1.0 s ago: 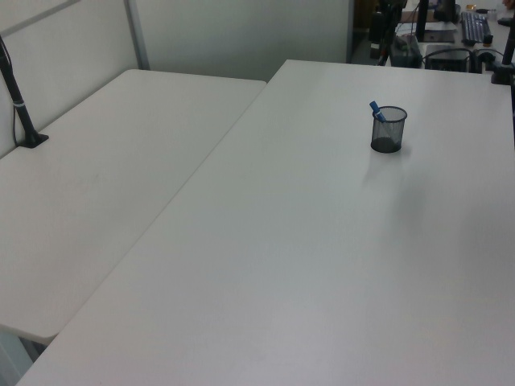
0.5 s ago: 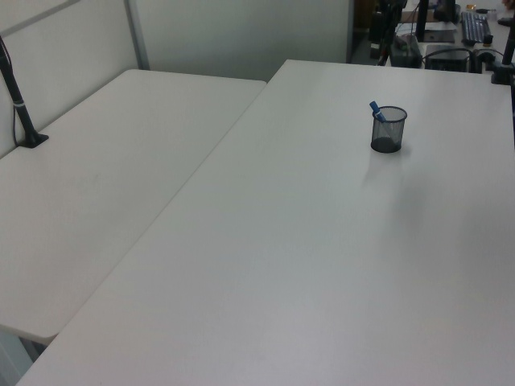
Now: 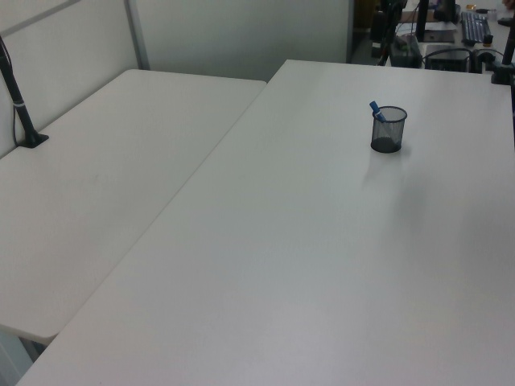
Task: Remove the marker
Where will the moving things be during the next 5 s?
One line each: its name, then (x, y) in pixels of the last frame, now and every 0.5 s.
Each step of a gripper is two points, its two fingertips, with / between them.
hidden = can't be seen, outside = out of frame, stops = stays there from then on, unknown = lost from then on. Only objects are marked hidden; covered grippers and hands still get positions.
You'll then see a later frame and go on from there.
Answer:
blue and white marker: (385, 125) (385, 125) (385, 125) (385, 125) (385, 123) (386, 114) (391, 80) (395, 82) (382, 136) (369, 149) (367, 157)
gripper: (388, 43)/(376, 57) (403, 47)/(403, 60) (390, 67)/(389, 83) (382, 87)/(378, 103) (378, 101)/(373, 113) (374, 104)/(373, 107) (381, 49)/(379, 51) (384, 63)/(382, 65) (368, 119)/(367, 121) (352, 135)/(350, 138) (346, 150)/(344, 154)

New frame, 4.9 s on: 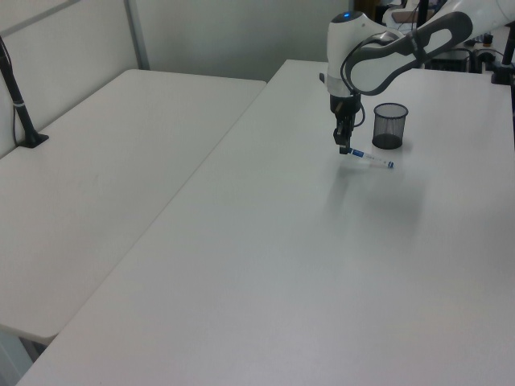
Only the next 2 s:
gripper: (346, 149)/(344, 152) (345, 134)/(337, 150) (355, 73)/(342, 88) (393, 39)/(377, 52) (399, 37)/(384, 48)

